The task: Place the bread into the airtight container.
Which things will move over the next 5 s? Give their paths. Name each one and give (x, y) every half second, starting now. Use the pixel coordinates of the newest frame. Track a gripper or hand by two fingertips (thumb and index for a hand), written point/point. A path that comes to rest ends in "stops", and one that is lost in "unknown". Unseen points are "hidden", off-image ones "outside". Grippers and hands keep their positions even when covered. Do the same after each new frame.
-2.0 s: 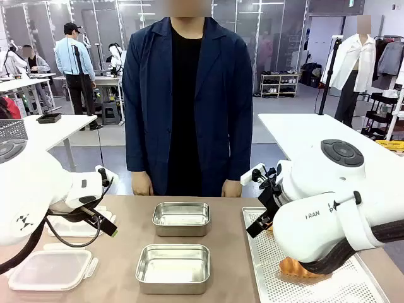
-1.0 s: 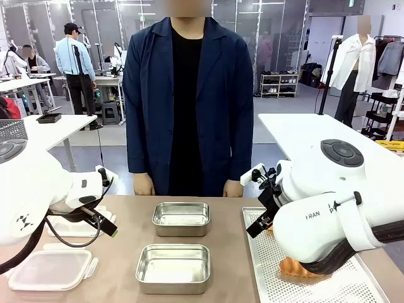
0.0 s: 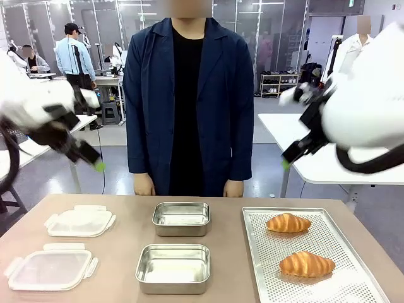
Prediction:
robot's left gripper: (100, 165)/(78, 156) (27, 71)/(6, 71) outside outside stops
robot's right gripper: (314, 147)/(290, 158) outside/(381, 83) outside outside outside outside (366, 102)/(376, 130) (334, 182)/(354, 210) (316, 219)/(334, 246) (317, 220)/(333, 247) (313, 228)/(329, 254)

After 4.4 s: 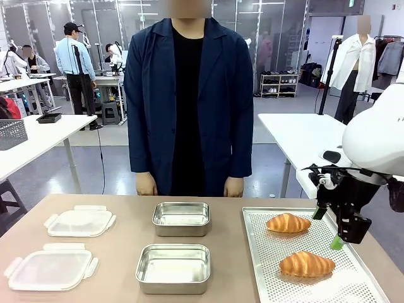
large croissant: (307, 264) (307, 264) (307, 264) (307, 264) (307, 264) (307, 264) (307, 256) (279, 236) (220, 237) (179, 247) (173, 256)
robot's right gripper: (318, 220)/(334, 247) (315, 224)/(331, 251) (307, 239)/(320, 265) (305, 249)/(314, 274) (302, 253)/(309, 278) (303, 262)/(308, 278) (304, 256)/(307, 267) (279, 234)/(281, 244) (217, 236)/(215, 246) (179, 246)/(176, 256) (176, 246)/(168, 268)

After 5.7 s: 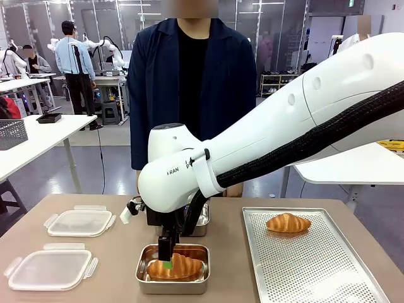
large clear plastic lid: (51, 269) (51, 269) (51, 269) (51, 269) (51, 269) (51, 269) (51, 269) (58, 257) (113, 245) (176, 248) (173, 263)
hand on the left: (157, 193)/(151, 198) (157, 193)/(152, 198) (159, 193)/(154, 198) (164, 193)/(159, 197) (165, 190)/(161, 195) (159, 184)/(157, 189) (102, 210)/(99, 216) (26, 248)/(20, 254) (77, 242)/(72, 248) (138, 248)/(132, 254) (142, 258)/(137, 270)
hand on the right: (223, 195)/(229, 199) (225, 195)/(230, 199) (227, 196)/(232, 200) (233, 196)/(237, 200) (229, 192)/(232, 197) (212, 182)/(211, 190) (156, 204)/(156, 218) (96, 240)/(95, 256) (150, 239)/(150, 247) (210, 250)/(218, 254) (200, 265)/(204, 277)
robot's right gripper: (176, 244)/(168, 267) (176, 244)/(168, 267) (176, 244)/(168, 267) (176, 243)/(167, 266) (202, 199)/(188, 216) (275, 159)/(259, 171) (318, 167)/(313, 185) (319, 169)/(319, 189) (316, 170)/(317, 190) (330, 164)/(335, 183) outside

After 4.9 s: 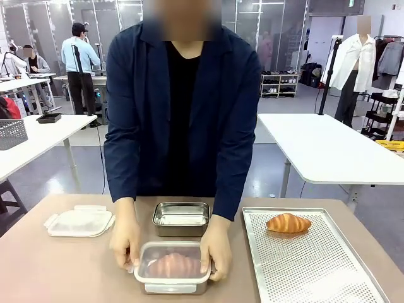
hand on the left: (136, 263)/(129, 269) (168, 239)/(172, 276) (172, 242)/(148, 286) (156, 247)/(146, 273) (146, 181)/(149, 186) (131, 194)/(127, 199) (151, 194)/(146, 199) (150, 194)/(145, 198) (162, 193)/(157, 197) (173, 193)/(169, 197) (172, 193)/(167, 196)
hand on the right: (204, 271)/(211, 278) (183, 239)/(175, 272) (180, 245)/(187, 280) (205, 259)/(207, 280) (244, 168)/(245, 179) (227, 177)/(227, 182) (212, 193)/(218, 196) (232, 194)/(237, 198) (241, 194)/(246, 198) (249, 195)/(254, 199) (241, 196)/(246, 200)
robot's right gripper: outside outside outside outside outside outside (367, 159)/(381, 179) (316, 182)/(327, 201) (302, 193)/(309, 212) (302, 192)/(308, 211) (296, 197)/(302, 215)

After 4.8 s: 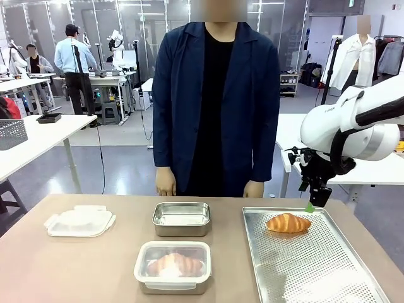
small croissant: (288, 223) (288, 223) (288, 223) (288, 223) (289, 224) (274, 215) (248, 200) (224, 190) (206, 199) (188, 207) (180, 217)
hand on the left: (175, 193)/(170, 196) (168, 193)/(163, 196) (156, 193)/(151, 197) (150, 193)/(145, 197) (152, 193)/(147, 196) (152, 193)/(147, 196) (151, 193)/(146, 196) stops
hand on the right: (244, 196)/(249, 201) (237, 196)/(242, 200) (224, 195)/(228, 200) (218, 195)/(222, 199) (219, 194)/(223, 198) (219, 194)/(224, 198) (218, 194)/(223, 198) stops
robot's right gripper: (302, 192)/(308, 211) (287, 202)/(292, 221) (283, 208)/(286, 225) (284, 217)/(288, 233) (285, 223)/(288, 232) (283, 215)/(284, 222) (263, 189)/(263, 196) (213, 189)/(211, 197) (187, 201)/(185, 208) (182, 206)/(179, 217) (181, 203)/(177, 219)

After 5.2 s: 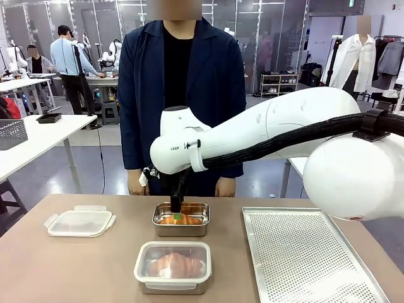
small clear plastic lid: (80, 222) (80, 222) (80, 222) (80, 222) (80, 222) (91, 212) (102, 201) (113, 191) (161, 204) (181, 213) (181, 213)
hand on the left: (148, 193)/(143, 196) (148, 193)/(143, 196) (147, 193)/(142, 196) (146, 193)/(141, 196) (146, 193)/(141, 196) (126, 191)/(121, 195) (105, 190)/(102, 193) (85, 188)/(83, 192) (131, 201)/(128, 206) (156, 208)/(150, 218) (169, 195)/(157, 217)
hand on the right: (216, 195)/(221, 199) (215, 195)/(220, 199) (214, 195)/(219, 199) (213, 195)/(218, 199) (211, 195)/(217, 199) (188, 190)/(190, 196) (165, 186)/(163, 193) (141, 181)/(137, 191) (187, 202)/(193, 209) (202, 211)/(210, 220) (186, 194)/(193, 213)
robot's right gripper: (181, 202)/(177, 218) (181, 202)/(177, 219) (181, 203)/(177, 219) (181, 203)/(177, 219) (185, 191)/(179, 207) (223, 158)/(211, 171) (285, 122)/(263, 130) (351, 80)/(323, 88) (390, 71)/(360, 78) (391, 68)/(360, 75) (391, 68)/(360, 74)

